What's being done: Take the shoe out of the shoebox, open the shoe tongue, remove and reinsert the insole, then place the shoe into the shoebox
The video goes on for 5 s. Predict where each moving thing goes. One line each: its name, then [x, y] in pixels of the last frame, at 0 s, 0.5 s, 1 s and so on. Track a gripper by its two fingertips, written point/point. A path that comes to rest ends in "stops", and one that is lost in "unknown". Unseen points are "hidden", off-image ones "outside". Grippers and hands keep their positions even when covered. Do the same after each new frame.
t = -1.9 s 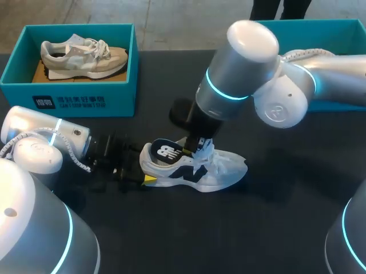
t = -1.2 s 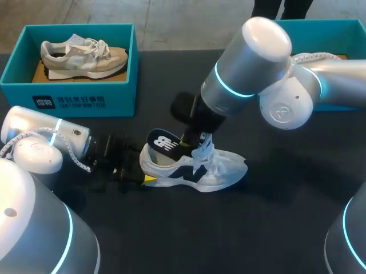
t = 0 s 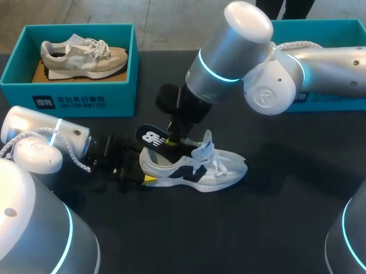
robot's right gripper: [169, 143]/[171, 132] [172, 139]/[174, 128] [170, 137]/[170, 134] [169, 133]/[169, 133] [171, 123]/[171, 123] [174, 117]/[174, 117] [174, 116]/[174, 116] [178, 123]/[178, 123] [175, 130]/[176, 126] [168, 137]/[169, 135] [168, 142]/[169, 139]

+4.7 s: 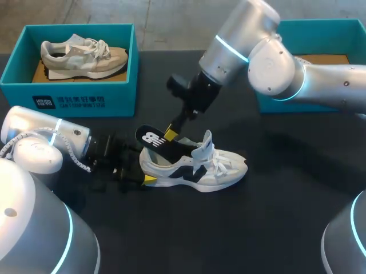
black insole: [181, 153] [181, 153] [181, 153] [179, 151] [174, 139] [170, 118] [168, 104] [167, 91] [165, 83] [162, 75] [159, 50]
robot's right gripper: [167, 139]/[168, 137] [169, 143]/[170, 139] [168, 147]/[169, 143] [167, 147]/[167, 147] [161, 128]/[162, 128] [157, 104]/[157, 103] [154, 81]/[154, 81] [155, 76]/[156, 76] [156, 76]/[156, 76] [152, 64]/[152, 63] [150, 32]/[150, 32]

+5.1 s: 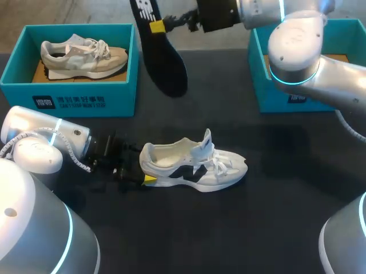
black insole: [159, 44] [169, 38] [174, 37] [177, 39] [182, 43] [190, 47] [198, 51] [215, 58] [228, 60] [229, 64] [223, 77]
robot's right gripper: [151, 28]/[151, 27] [163, 16]/[163, 16] [167, 15]/[167, 15] [167, 19]/[167, 20] [175, 18]/[175, 18] [181, 21]/[182, 21] [191, 22]/[191, 23] [207, 26]/[207, 26] [223, 28]/[223, 28] [223, 28]/[223, 29] [214, 53]/[215, 53]

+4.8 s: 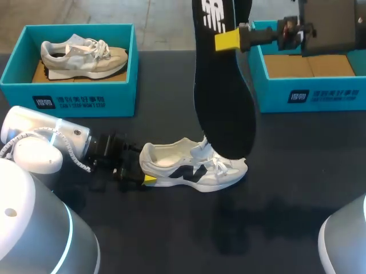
black insole: [223, 74] [224, 81] [224, 87] [225, 92] stops
robot's left gripper: [158, 157]/[155, 178] [158, 157]/[155, 178] [158, 157]/[155, 178] [158, 157]/[155, 178] [157, 155]/[155, 178] [152, 154]/[149, 177] [144, 152]/[138, 175] [142, 150]/[137, 173] [139, 148]/[134, 172] [138, 144]/[133, 168] [143, 139]/[138, 162]
robot's right gripper: [216, 44]/[216, 44] [216, 63]/[216, 63] [219, 66]/[219, 66] stops

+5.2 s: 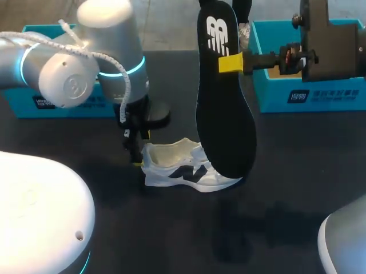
white sneaker with black logo: [193, 165] [193, 165] [193, 165] [193, 165] [193, 165] [193, 165] [193, 165] [193, 165] [193, 165] [188, 164] [181, 159]
robot's left gripper: [145, 140]/[140, 164] [147, 140]/[142, 165] [148, 140]/[143, 165] [148, 140]/[143, 165] [151, 136]/[147, 161] [165, 126]/[161, 151] [181, 129]/[177, 153] [188, 136]/[184, 158] [186, 143]/[183, 155] [182, 152]/[182, 153] [177, 145]/[176, 145]

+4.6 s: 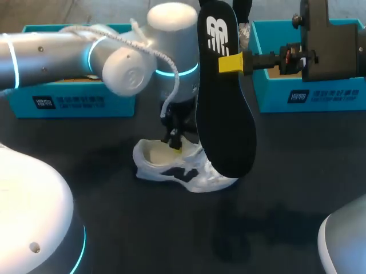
white sneaker with black logo: [187, 164] [180, 158] [182, 154] [191, 153] [195, 154] [198, 154] stops
robot's left gripper: [179, 151]/[178, 152] [177, 142]/[176, 143] [184, 140]/[183, 140] [194, 140]/[193, 140] [202, 140]/[201, 139] [206, 147]/[205, 146] [222, 141]/[203, 138] [227, 117]/[198, 120] [213, 99]/[181, 106] [205, 95]/[174, 106] [203, 79]/[173, 97]
robot's right gripper: [219, 66]/[219, 66] [219, 66]/[219, 66] [219, 66]/[219, 66] [219, 66]/[219, 66] [219, 66]/[219, 66] [219, 66]/[219, 66] [219, 66]/[219, 66] [219, 66]/[219, 66] [219, 66]/[219, 66] [219, 66]/[219, 66] [224, 58]/[224, 58]

